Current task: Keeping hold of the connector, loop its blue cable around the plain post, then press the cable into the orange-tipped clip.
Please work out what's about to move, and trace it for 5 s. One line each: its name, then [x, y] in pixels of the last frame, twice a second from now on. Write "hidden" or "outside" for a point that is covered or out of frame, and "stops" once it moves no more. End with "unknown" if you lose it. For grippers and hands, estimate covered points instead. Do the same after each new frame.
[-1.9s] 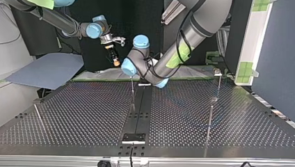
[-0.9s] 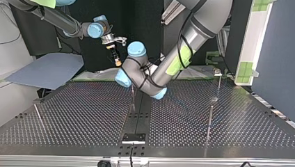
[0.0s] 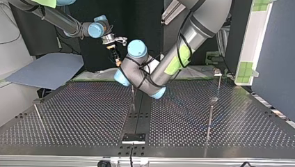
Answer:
robot's left gripper: [147, 69] [145, 69] [149, 72] [147, 72] [149, 75] [152, 71] [151, 71] [149, 70] [152, 72] [154, 69] [155, 63]

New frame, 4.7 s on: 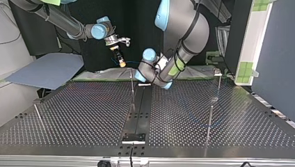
robot's left gripper: [155, 65] [155, 63] [156, 60] [157, 59] [158, 55] [159, 55] [158, 57] [158, 60] [160, 61] [158, 65] [160, 65]

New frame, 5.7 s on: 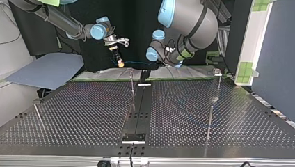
blue cable with connector: [185, 91] [184, 91] [183, 91] [182, 91] [181, 90] [181, 90] [181, 90] [180, 91] stops
robot's left gripper: [158, 65] [156, 66] [152, 68] [149, 66] [142, 63] [142, 66] [143, 68] [141, 68] [142, 71] [142, 75] [142, 77]
robot's right gripper: [122, 64] [120, 65] [117, 65] [113, 66] [111, 67] [109, 67] [108, 69] stops

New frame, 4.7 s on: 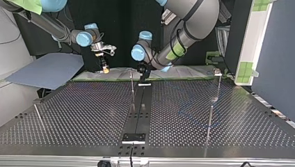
blue cable with connector: [179, 92] [179, 93] [178, 94] [177, 95] [177, 96] [176, 96] [176, 96] [176, 96] [175, 96] [177, 94] [177, 92]
robot's left gripper: [141, 75] [142, 77] [146, 83] [146, 87] [147, 87] [148, 88] [148, 90] [147, 90] [147, 87] [150, 84] [152, 78]
robot's right gripper: [107, 70] [105, 72] [102, 75] [101, 76] [101, 80] [97, 83] [97, 83] [98, 83] stops

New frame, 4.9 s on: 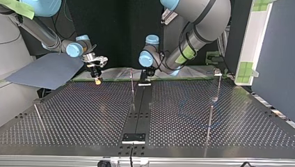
robot's left gripper: [151, 78] [154, 76] [146, 67] [133, 65] [137, 64] [134, 64] [137, 63] [139, 63] [139, 63] [137, 60] [132, 54]

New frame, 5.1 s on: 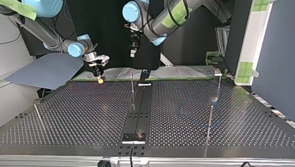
blue cable with connector: [176, 91] [176, 91] [176, 91] [176, 91] [176, 91] [176, 91] [173, 91] [169, 91] [165, 92] [163, 92] [162, 92]
robot's left gripper: [133, 54] [137, 55] [143, 48] [149, 40] [154, 32] [151, 27] [149, 27] stops
robot's right gripper: [102, 80] [102, 80] [103, 80] [103, 79] [103, 79] [102, 80] [94, 86] [84, 93] [71, 101] [66, 101] [66, 100]

